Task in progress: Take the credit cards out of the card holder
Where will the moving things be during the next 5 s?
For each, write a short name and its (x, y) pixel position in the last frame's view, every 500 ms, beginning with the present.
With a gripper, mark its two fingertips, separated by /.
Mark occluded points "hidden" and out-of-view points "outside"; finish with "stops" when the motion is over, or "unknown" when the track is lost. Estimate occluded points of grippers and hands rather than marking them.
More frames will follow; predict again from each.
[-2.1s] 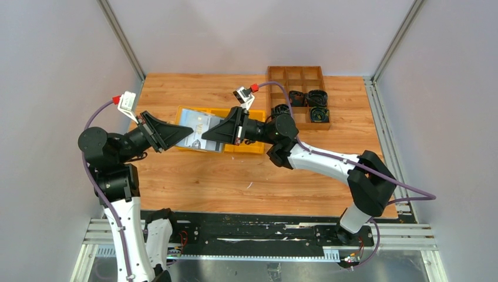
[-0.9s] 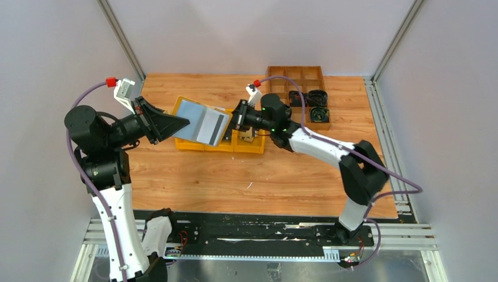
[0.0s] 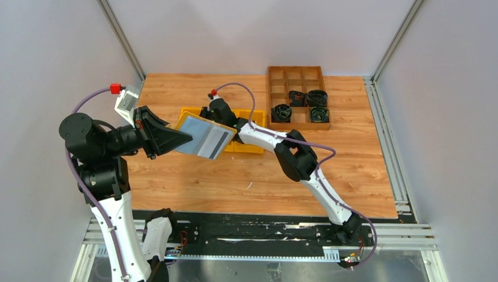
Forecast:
yellow card holder with clear sleeves: (204, 136) (202, 132) (200, 128) (201, 129) (201, 131) (200, 127) (197, 118) (198, 119) (196, 127) (192, 150) (192, 161)
credit card with black stripe: (216, 142) (213, 137) (211, 133) (211, 133) (212, 136) (211, 131) (210, 120) (211, 121) (210, 127) (206, 146) (205, 154)
robot's left gripper: (191, 135)/(192, 136) (190, 128)/(190, 129) (189, 125)/(189, 126) (190, 132)/(191, 133) (190, 131)/(191, 132) (190, 127)/(190, 128) (186, 115)/(187, 116) (187, 117)/(187, 117) (178, 115)/(189, 120) (174, 118)/(193, 134) (192, 133)/(199, 150)
robot's right gripper: (190, 128)/(191, 128) (191, 127)/(199, 127) (218, 130)/(230, 127) (229, 129)/(240, 127) (229, 126)/(244, 123) (230, 122)/(234, 114) (223, 141)/(217, 132) (216, 129)/(214, 125) (213, 127)/(213, 127) (208, 146)/(208, 146) (204, 151)/(204, 151)

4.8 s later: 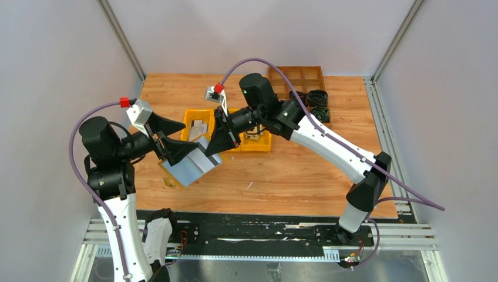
yellow card holder with clear sleeves: (191, 162) (194, 159) (192, 150) (192, 143) (204, 151) (211, 160) (213, 162) (216, 162) (219, 164) (220, 161) (218, 149)
credit card with black stripe: (204, 157) (206, 151) (202, 139) (200, 130) (205, 141) (208, 150) (210, 152) (210, 152) (210, 156) (209, 155) (209, 145)
robot's left gripper: (186, 125)/(197, 144) (200, 146)/(201, 148) (197, 133)/(198, 133) (194, 125)/(194, 125) (190, 125)/(202, 139) (207, 153)/(212, 165) (211, 163)/(211, 163) (211, 154)/(211, 155) (210, 156)/(212, 161) (211, 162)/(212, 166) (212, 160)/(213, 160)
robot's right gripper: (205, 153)/(205, 153) (202, 151)/(202, 151) (205, 154)/(204, 143) (205, 132)/(204, 131) (207, 142)/(207, 142) (210, 155)/(210, 154) (210, 161)/(210, 155) (214, 153)/(214, 152) (215, 153)/(215, 152) (216, 165)/(216, 165) (222, 148)/(225, 140)

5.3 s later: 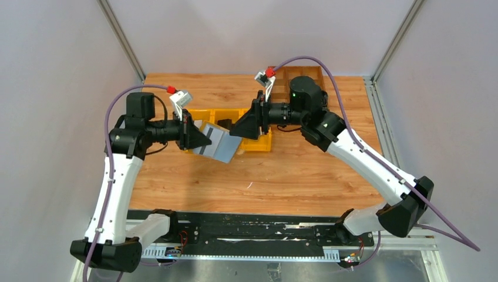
yellow card holder with clear sleeves: (217, 143) (218, 134) (217, 130) (214, 129) (212, 128) (211, 127) (209, 128) (209, 129) (209, 128) (209, 127) (204, 123)
credit card with black stripe: (209, 139) (209, 132) (209, 129) (206, 128) (204, 127) (203, 127) (203, 128) (206, 128) (207, 128) (208, 127) (212, 127)
robot's left gripper: (211, 141)/(211, 141) (211, 129)/(211, 129) (211, 128)/(212, 129) (207, 128)/(208, 128) (206, 127)/(206, 127) (205, 126)/(205, 126) (204, 125)/(205, 126) (203, 126)/(205, 127) (204, 124)/(204, 124) (203, 123)/(203, 123) (201, 120)/(201, 120)
robot's right gripper: (229, 132)/(235, 124) (217, 135)/(220, 133) (216, 134)/(216, 134) (217, 135)/(217, 135) (218, 137)/(218, 137) (211, 135)/(211, 135) (208, 137)/(208, 137) (209, 137)/(209, 137) (216, 140)/(216, 140) (216, 135)/(215, 136) (217, 133)/(217, 133)

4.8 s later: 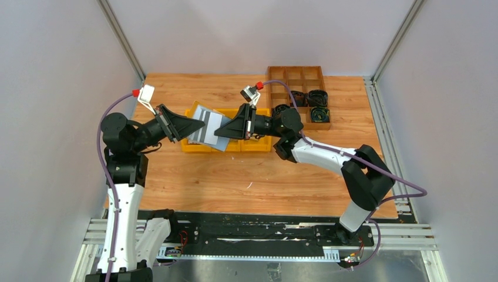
yellow card holder with clear sleeves: (209, 127) (198, 116) (193, 113) (196, 118) (200, 124) (207, 131) (210, 136) (210, 138) (210, 143) (211, 149) (213, 150)
credit card with black stripe: (209, 127) (218, 127) (223, 128) hidden hidden hidden hidden hidden hidden (198, 131) (198, 131)
robot's left gripper: (203, 123)/(203, 123) (194, 114)/(195, 114) (173, 103)/(173, 103) (180, 109)/(180, 109) (194, 121)/(194, 122) (200, 128)/(200, 128) (202, 134)/(202, 134) (202, 133)/(202, 133) (202, 136)/(203, 137) stops
robot's right gripper: (214, 132)/(214, 132) (221, 134)/(221, 134) (225, 133)/(225, 133) (209, 133)/(209, 133) (193, 127)/(199, 128) (211, 113)/(220, 113) (229, 133)/(228, 130) (214, 140)/(214, 140) (206, 142)/(208, 141) (207, 145)/(207, 145) (209, 147)/(209, 147)

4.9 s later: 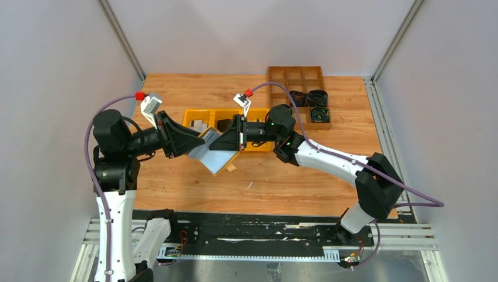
yellow card holder with clear sleeves: (213, 150) (213, 147) (213, 146) (214, 146) (212, 146) (210, 146) (207, 142) (208, 140) (209, 142) (210, 144) (207, 136)
robot's left gripper: (203, 137)/(204, 140) (201, 133)/(201, 134) (202, 132)/(202, 133) (202, 132)/(203, 134) (198, 136)/(201, 141) (204, 147)/(205, 149) (200, 141)/(201, 141) (202, 141)/(202, 142) (202, 138)/(205, 144) (204, 139)/(204, 140) (197, 125)/(198, 126)
robot's right gripper: (209, 147)/(209, 147) (211, 146)/(211, 146) (212, 147)/(212, 147) (213, 147)/(213, 147) (213, 148)/(212, 148) (210, 150)/(210, 149) (228, 148)/(224, 137) (222, 145)/(221, 136) (216, 146)/(216, 146) (218, 150)/(218, 147) (228, 133)/(230, 127)

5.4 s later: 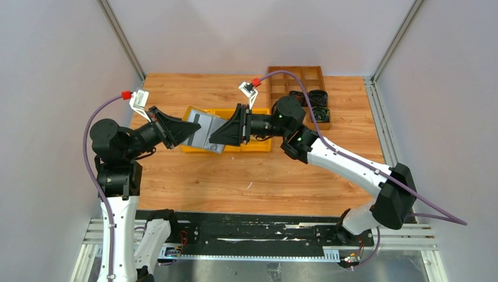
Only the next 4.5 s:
robot's right gripper: (209, 140)/(210, 137) (204, 138)/(204, 137) (206, 141)/(206, 141) (212, 144)/(212, 144) (215, 147)/(215, 147) (212, 141)/(211, 140) (214, 140)/(213, 139) (212, 136)/(211, 135) (211, 135)/(211, 135) (217, 138)/(217, 138)

